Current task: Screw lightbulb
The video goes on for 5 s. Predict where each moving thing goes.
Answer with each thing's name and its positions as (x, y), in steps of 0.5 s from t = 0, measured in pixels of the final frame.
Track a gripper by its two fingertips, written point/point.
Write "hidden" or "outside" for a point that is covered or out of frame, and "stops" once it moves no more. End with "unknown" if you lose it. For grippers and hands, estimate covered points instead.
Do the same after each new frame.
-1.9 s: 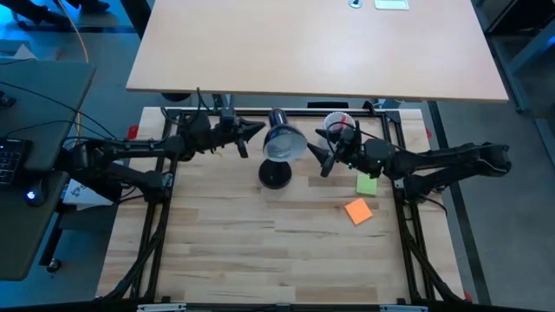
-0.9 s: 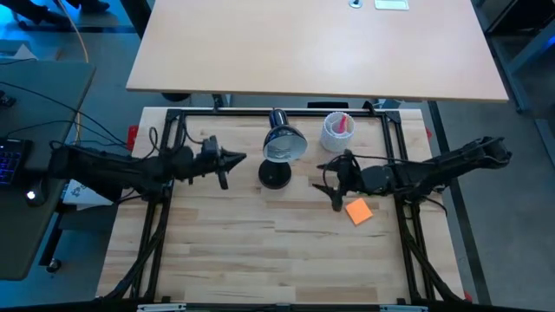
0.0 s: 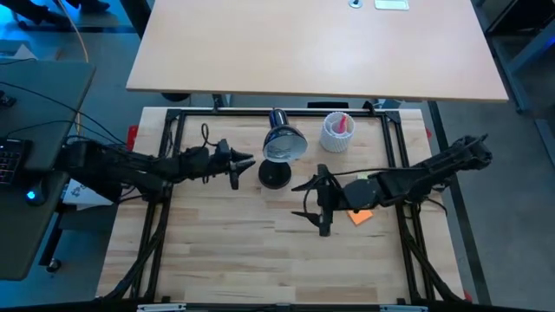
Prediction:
black desk lamp: (281, 150) (281, 150) (282, 155) (284, 162) (285, 170) stops
white lightbulb: (285, 148) (285, 148) (288, 153) (291, 160) (295, 167) (295, 167) (295, 167) (295, 167) (295, 166) (298, 167) hidden
robot's left gripper: (254, 157)/(255, 162) (273, 139)/(276, 149) (287, 145)/(288, 153) (288, 152)/(288, 154) (285, 164)/(288, 169) (279, 168)/(284, 178) (250, 158)/(257, 169) (252, 132)/(259, 142) (262, 118)/(267, 129) (269, 126)/(273, 138) (270, 128)/(273, 140)
robot's right gripper: (291, 212)/(291, 191) (296, 220)/(295, 197) (297, 217)/(297, 195) (289, 206)/(292, 186) (296, 193)/(302, 174) (300, 191)/(309, 172) (295, 182)/(304, 165) (289, 173)/(300, 159) (283, 167)/(297, 150) (280, 165)/(294, 147) (285, 166)/(291, 150)

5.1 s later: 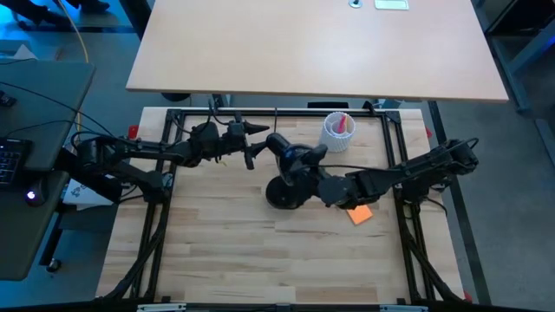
black desk lamp: (290, 171) (290, 171) (290, 171) (290, 170) (290, 169) (290, 169) (290, 168) (290, 167) (290, 160) stops
robot's right gripper: (286, 165)/(290, 151) (292, 162)/(287, 156) (292, 164)/(289, 155) (288, 168)/(290, 152) (283, 173)/(293, 154) (287, 176)/(300, 157) (285, 167)/(298, 150) (287, 161)/(298, 146) (294, 159)/(294, 148) (292, 160)/(293, 149) (287, 166)/(293, 147)

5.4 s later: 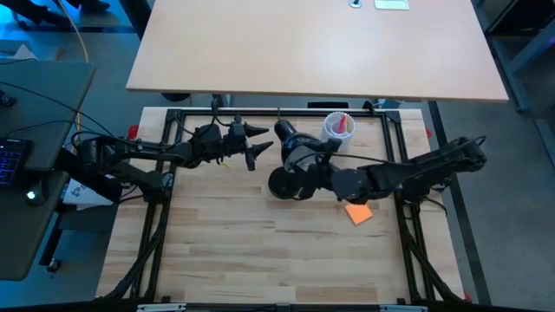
white lightbulb: (304, 158) (304, 157) (304, 156) (304, 155) hidden hidden (302, 152) (302, 151) (303, 149) (303, 146) hidden
robot's right gripper: (290, 163)/(300, 143) (293, 157)/(309, 142) (287, 151)/(303, 137) (289, 150)/(298, 137) (296, 149)/(293, 140) (294, 151)/(294, 139) (292, 154)/(294, 140) (288, 162)/(295, 142) (290, 152)/(307, 138) (288, 143)/(304, 130) (288, 138)/(299, 125)

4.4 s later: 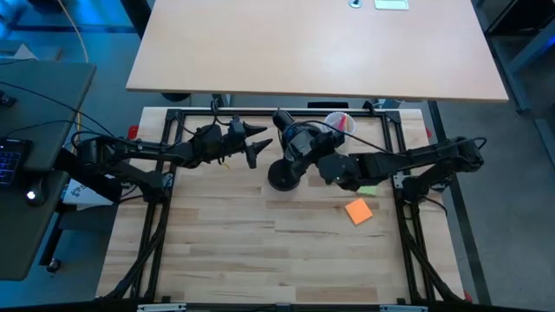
black desk lamp: (293, 150) (294, 150) (293, 152) (290, 163) (289, 167) (291, 163) stops
white lightbulb: (303, 146) hidden hidden hidden hidden hidden hidden hidden hidden (309, 161) (309, 161)
robot's left gripper: (267, 128)/(272, 139) (267, 129)/(272, 139) (267, 129)/(272, 140) (267, 129)/(272, 140) (261, 128)/(266, 140) (261, 139)/(265, 152) (266, 129)/(271, 140) stops
robot's right gripper: (291, 142)/(308, 130) (287, 137)/(300, 124) (292, 141)/(295, 128) (293, 151)/(291, 141) (284, 162)/(287, 147) (288, 154)/(295, 139) (288, 156)/(292, 141) (296, 149)/(290, 142) (293, 159)/(290, 146) (298, 172)/(304, 153) (298, 162)/(313, 147)

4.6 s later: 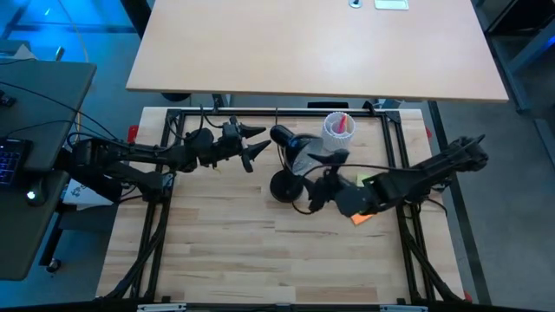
white lightbulb: (309, 161) (308, 161) (308, 161) (308, 161) (308, 161) (317, 176) (326, 190) (335, 210) (337, 216) (334, 208) (332, 200)
robot's right gripper: (299, 174)/(307, 154) (296, 160)/(311, 145) (292, 154)/(303, 139) (298, 154)/(301, 141) (303, 158)/(301, 149) (314, 181)/(317, 168) (331, 207)/(334, 192) (337, 220)/(338, 205) (331, 215)/(338, 204) (328, 209)/(336, 199) (327, 208)/(335, 200)

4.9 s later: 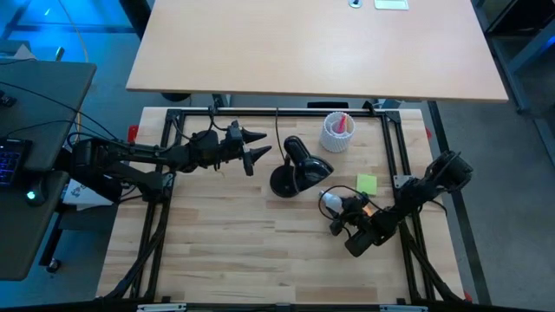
robot's left gripper: (267, 134)/(271, 145) (267, 136)/(271, 147) (255, 140)/(257, 152) (228, 145)/(229, 155) (214, 130)/(216, 138) (209, 141)/(210, 149) (217, 152)/(218, 160) (222, 165)/(223, 174) (223, 168)/(224, 177) (217, 164)/(217, 173) (216, 159)/(217, 168)
robot's right gripper: (327, 208)/(335, 199) (331, 215)/(340, 202) (335, 209)/(343, 193) (345, 208)/(340, 190) (346, 183)/(343, 173) (351, 172)/(350, 171) (352, 178)/(352, 178) (349, 181)/(349, 181) (349, 181)/(349, 181) (355, 202)/(355, 202) (355, 203)/(355, 203)

